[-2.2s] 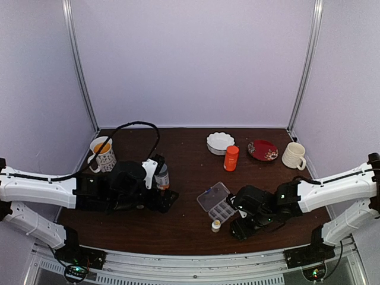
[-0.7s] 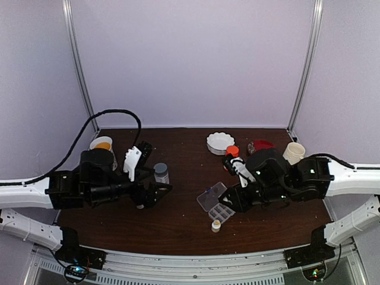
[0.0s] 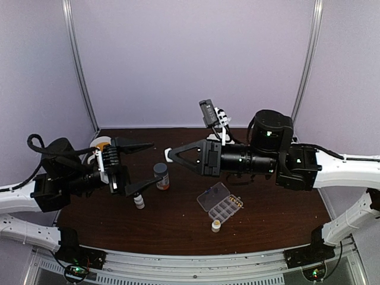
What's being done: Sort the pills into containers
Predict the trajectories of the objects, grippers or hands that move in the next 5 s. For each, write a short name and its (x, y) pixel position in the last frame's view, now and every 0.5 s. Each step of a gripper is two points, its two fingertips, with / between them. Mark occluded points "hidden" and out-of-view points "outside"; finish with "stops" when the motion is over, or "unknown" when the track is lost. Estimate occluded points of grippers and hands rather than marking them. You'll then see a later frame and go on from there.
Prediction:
white bottle cap: (169, 155) (161, 156) (158, 159) (158, 158) (158, 161) (158, 173) (158, 178) stops
robot's left gripper: (153, 143)/(162, 177) (157, 147)/(162, 170) (158, 150)/(162, 167) (158, 152)/(161, 164) (157, 155)/(160, 166) (155, 173)/(159, 180) (155, 176)/(160, 182) (157, 179)/(161, 185) stops
robot's right gripper: (170, 153)/(172, 153) (162, 155)/(164, 155) (159, 159)/(161, 158) (158, 157)/(162, 157) (186, 167)/(195, 160) (220, 216)/(234, 200) (229, 227)/(239, 212) (224, 236)/(231, 223) (221, 238)/(227, 227) (215, 236)/(220, 226) (213, 232)/(218, 224)

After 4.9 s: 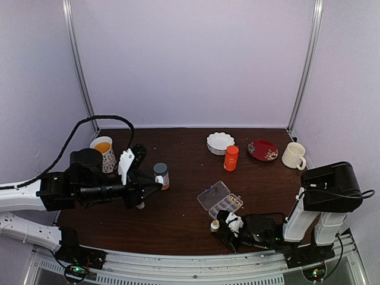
white bottle cap: (159, 180) (162, 184) (177, 197) (189, 207) (192, 212) (194, 216) (195, 217) (195, 218) (194, 220) hidden hidden
small white pill bottle: (215, 226) (216, 224) (206, 224) (198, 224) (198, 224) (197, 224) (198, 223) (199, 222) (201, 219) (205, 219) (211, 221)
robot's left gripper: (157, 179)/(161, 185) (160, 183)/(164, 189) (180, 194)/(183, 200) (189, 208)/(189, 214) (193, 212)/(193, 218) (190, 212)/(191, 217) (190, 216)/(192, 221) (191, 218)/(192, 223) (189, 221)/(191, 225) (183, 213)/(186, 216) (176, 228)/(180, 232)
robot's right gripper: (213, 233)/(218, 224) (214, 228)/(218, 222) (199, 226)/(201, 219) (197, 232)/(198, 224) (195, 230)/(196, 222) (198, 231)/(199, 223) (198, 229)/(200, 222) (200, 229)/(201, 222) (201, 225)/(203, 218) (207, 229)/(209, 222) (211, 228)/(213, 221)

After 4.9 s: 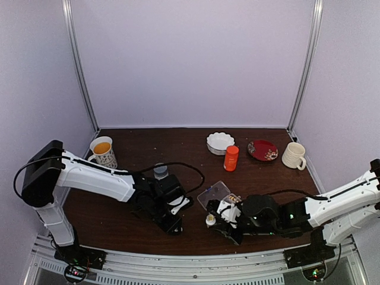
small white pill bottle: (211, 221) (211, 219) (210, 210) (197, 204) (188, 201) (186, 200) (186, 198) (186, 197) (185, 196) (184, 193) (183, 185)
robot's left gripper: (175, 229)/(179, 232) (169, 217)/(187, 231) (147, 183)/(164, 189) (169, 193)/(179, 183) (179, 195)/(184, 181) (181, 198)/(185, 184) (182, 200)/(186, 185) (181, 204)/(186, 188) (183, 202)/(186, 189) (185, 200)/(186, 190) (184, 193)/(183, 182)
robot's right gripper: (210, 228)/(213, 221) (210, 228)/(213, 220) (207, 218)/(210, 209) (192, 212)/(195, 202) (186, 211)/(189, 201) (184, 207)/(187, 198) (184, 207)/(187, 198) (185, 203)/(188, 195) (183, 202)/(185, 194) (180, 206)/(185, 190) (181, 200)/(189, 178)

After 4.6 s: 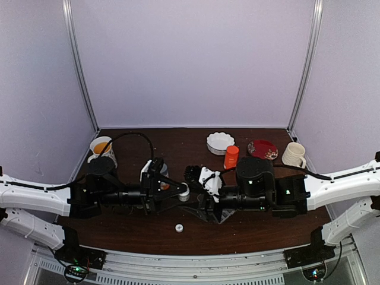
white bottle cap: (179, 228) (179, 228) (179, 228) (179, 228) (179, 228) (179, 228) (179, 228) hidden hidden hidden (195, 200)
small white pill bottle: (184, 192) (182, 183) (183, 176) (185, 172) (192, 177) (203, 188) (216, 198) (227, 202) (226, 205) (224, 206) (217, 203)
robot's left gripper: (185, 199)/(185, 189) (184, 190)/(182, 179) (186, 183)/(181, 170) (188, 181)/(182, 167) (189, 184)/(179, 162) (154, 173)/(163, 160) (154, 213)/(174, 220) (169, 224)/(184, 232) (173, 227)/(184, 232) (177, 227)/(183, 230) (187, 201)/(192, 202)
robot's right gripper: (179, 205)/(185, 188) (181, 197)/(189, 175) (181, 185)/(187, 167) (181, 181)/(185, 169) (180, 178)/(183, 169) (197, 187)/(199, 179) (213, 205)/(215, 198) (224, 209)/(227, 203) (224, 210)/(226, 204) (221, 212)/(223, 206) (216, 213)/(218, 207)

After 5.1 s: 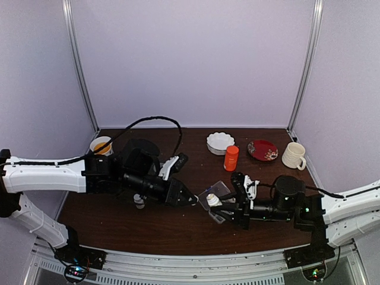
white bottle cap: (195, 200) (198, 203) (198, 199) (198, 198) (197, 199) (196, 201) (196, 201) (197, 200) (198, 200) (197, 206) (196, 214)
small white pill bottle: (214, 202) (209, 200) (207, 202) (205, 204) (204, 205) (203, 205) (203, 205) (205, 203) (205, 203) (203, 211) (202, 218)
robot's left gripper: (191, 201)/(196, 201) (196, 204)/(199, 203) (196, 197)/(198, 196) (196, 199)/(198, 197) (194, 200)/(197, 199) (193, 203)/(195, 201) (192, 201)/(195, 199) (191, 204)/(194, 201) (196, 202)/(199, 200) (197, 207)/(198, 210) (198, 213)/(194, 221)
robot's right gripper: (212, 209)/(214, 202) (206, 208)/(208, 201) (207, 212)/(208, 204) (203, 212)/(205, 204) (203, 213)/(205, 205) (199, 213)/(201, 205) (198, 209)/(201, 201) (198, 210)/(201, 202) (202, 210)/(204, 203) (201, 218)/(202, 212) (201, 226)/(200, 221)

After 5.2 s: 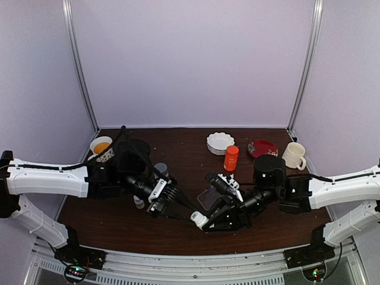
white bottle cap: (196, 217) (200, 202) (207, 188) (208, 179) (194, 176) (186, 177) (185, 179) (183, 181) (184, 182) (185, 185) (185, 195)
small white pill bottle: (201, 221) (205, 207) (212, 193) (215, 183) (202, 180) (195, 180) (193, 182) (191, 184) (191, 184) (192, 188) (192, 198)
robot's left gripper: (200, 213)/(195, 222) (214, 193)/(198, 228) (198, 163)/(199, 200) (172, 163)/(182, 171) (174, 185)/(187, 180) (168, 180)/(179, 174) (173, 179)/(183, 173) (178, 181)/(187, 176) (182, 183)/(187, 180) (183, 186)/(186, 185) (189, 196)/(189, 201)
robot's right gripper: (202, 227)/(200, 222) (203, 210)/(201, 204) (212, 203)/(212, 196) (216, 188)/(219, 180) (196, 187)/(199, 178) (194, 183)/(198, 174) (193, 188)/(197, 180) (188, 190)/(192, 181) (187, 190)/(190, 182) (187, 195)/(190, 187) (191, 207)/(191, 202)

